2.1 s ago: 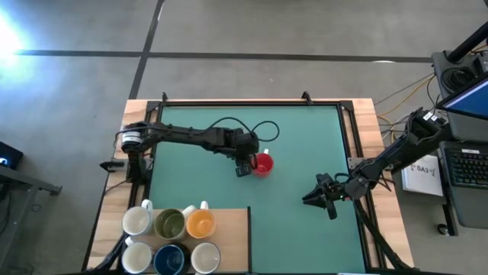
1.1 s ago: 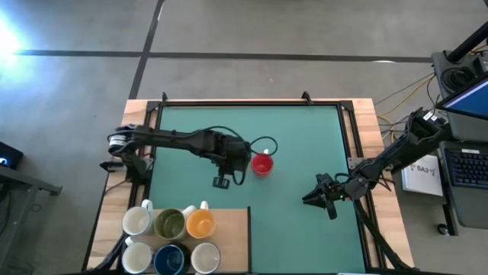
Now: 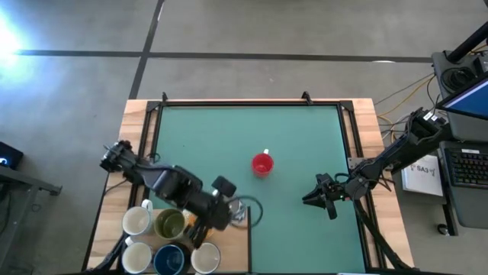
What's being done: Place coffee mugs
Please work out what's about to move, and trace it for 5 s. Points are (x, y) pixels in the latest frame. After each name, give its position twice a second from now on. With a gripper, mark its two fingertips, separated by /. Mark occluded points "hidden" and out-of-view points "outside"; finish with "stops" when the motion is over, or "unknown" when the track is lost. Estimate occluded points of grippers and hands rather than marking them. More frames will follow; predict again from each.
white mug with dark rim: (232, 212) (236, 231) (229, 247) (230, 250) (231, 251) (232, 252) (233, 252) (233, 249) (233, 245) (233, 242) (233, 240)
robot's left gripper: (224, 217)/(224, 218) (226, 242)/(226, 243) (220, 258)/(219, 259) (220, 257)/(220, 258) (223, 260)/(222, 261) (224, 260)/(223, 261) (225, 261)/(223, 262) (225, 259)/(224, 260) (224, 253)/(223, 254) (226, 248)/(224, 249) (226, 248)/(224, 249)

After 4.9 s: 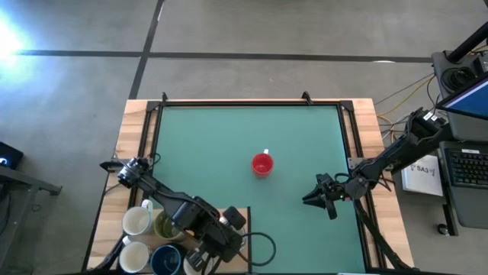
white mug with dark rim: (233, 241) (233, 240) (233, 240) (233, 241) (233, 241) (233, 241) (233, 237) (231, 237) (230, 244) (230, 252) (231, 256)
robot's left gripper: (226, 248)/(224, 249) (226, 246)/(224, 248) (228, 247)/(225, 250) (225, 252)/(222, 255) (224, 251)/(221, 254) (232, 233)/(230, 237) (234, 218)/(232, 226) (235, 220)/(234, 224) (238, 231)/(238, 231) (236, 241)/(236, 241) (238, 244)/(238, 245)

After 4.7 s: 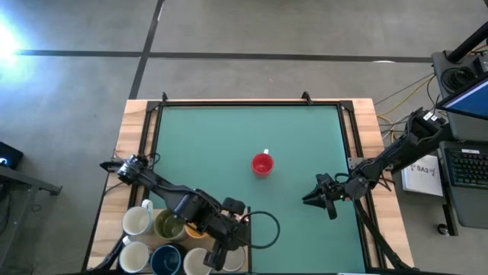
red mug with white handle: (262, 164) (262, 164) (262, 164) (262, 164) (262, 164) (262, 164) (262, 164) (262, 166) (257, 174) (249, 187) (242, 198)
robot's left gripper: (237, 243)/(237, 244) (239, 243)/(238, 246) (240, 241)/(239, 246) (253, 206)/(253, 210) (256, 172)/(258, 177) (253, 151)/(259, 157) (257, 154)/(261, 159) (258, 160)/(259, 161) (257, 167)/(257, 167) (253, 171)/(254, 172) (237, 185)/(238, 185)

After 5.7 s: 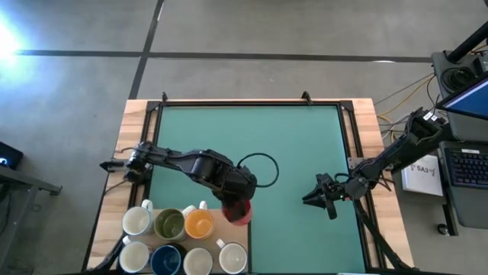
red mug with white handle: (237, 210) (234, 215) (232, 219) (229, 223) stops
robot's left gripper: (233, 199)/(234, 199) (229, 207)/(229, 208) (226, 208)/(227, 209) (225, 212)/(225, 212) (226, 212)/(227, 212) (228, 213)/(228, 214) (228, 212)/(229, 215) (228, 209)/(229, 214) (215, 182)/(216, 188) (185, 162)/(187, 167) (185, 153)/(186, 157)

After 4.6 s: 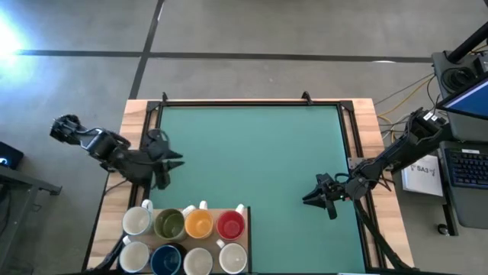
robot's right gripper: (303, 202)/(302, 200) (303, 202)/(302, 200) (303, 202)/(302, 200) (303, 202)/(302, 200) (303, 202)/(302, 200) (303, 202)/(302, 200) (306, 199)/(305, 197) (314, 180)/(314, 177) (315, 147)/(316, 145) (323, 124)/(324, 122) (327, 119)/(328, 117)

